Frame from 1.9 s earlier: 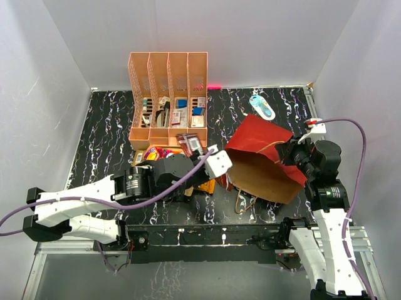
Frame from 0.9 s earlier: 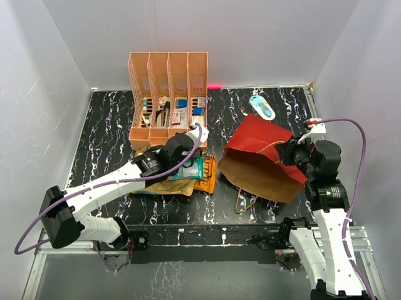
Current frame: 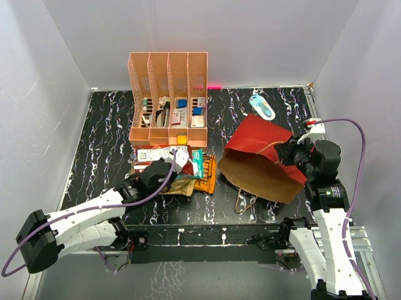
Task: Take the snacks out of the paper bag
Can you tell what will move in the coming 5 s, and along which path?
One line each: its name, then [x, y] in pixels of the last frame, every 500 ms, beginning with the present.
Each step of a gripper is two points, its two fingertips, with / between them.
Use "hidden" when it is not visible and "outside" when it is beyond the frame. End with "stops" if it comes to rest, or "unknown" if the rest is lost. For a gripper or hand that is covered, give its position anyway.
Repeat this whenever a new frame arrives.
robot's left gripper: [173, 167]/[173, 167] [170, 170]/[176, 174] [183, 161]/[194, 179] [207, 168]/[214, 186] [191, 141]/[207, 155] [168, 143]/[185, 148] [163, 160]/[179, 164] [158, 167]/[175, 169] [166, 156]/[182, 163] [197, 167]/[207, 182] [241, 183]/[245, 193]

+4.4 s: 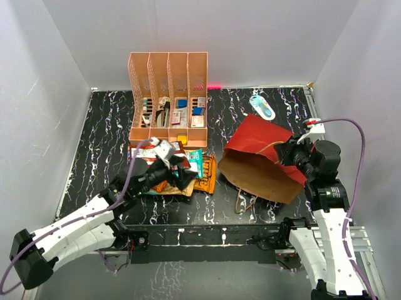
small bright red snack packet: hidden hidden hidden [258, 154] [257, 155] [253, 157] [245, 163] [225, 167] [187, 159] [156, 153] [159, 163]
robot's left gripper: [185, 160]/[198, 172] [235, 184]/[240, 196] [260, 173]/[266, 182] [264, 153]/[277, 167] [256, 154]/[271, 169] [258, 160]/[262, 165] [251, 169]/[251, 169] [235, 181]/[235, 181] [192, 161]/[192, 161] [170, 152]/[170, 152] [171, 162]/[172, 163]
robot's right gripper: [275, 144]/[276, 144] [273, 145]/[274, 145] [269, 139]/[270, 139] [267, 137]/[267, 137] [267, 139]/[267, 139] [268, 139]/[269, 139] [270, 139]/[270, 139] [275, 141]/[275, 141] [281, 143]/[281, 143] stops

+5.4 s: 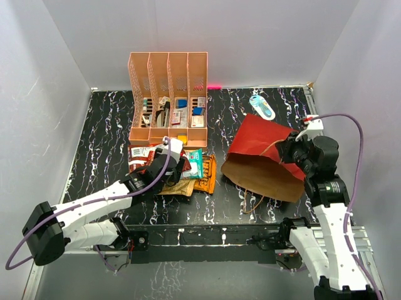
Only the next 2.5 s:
robot's left gripper: [167, 162]/[178, 166] [162, 145]/[182, 153] [162, 148]/[183, 159] [161, 141]/[183, 153] [139, 104]/[167, 112] [80, 99]/[105, 108]
robot's right gripper: [277, 142]/[277, 142] [272, 113]/[273, 113] [291, 129]/[291, 129] [285, 127]/[297, 133] [285, 107]/[312, 107] [329, 126]/[368, 120]

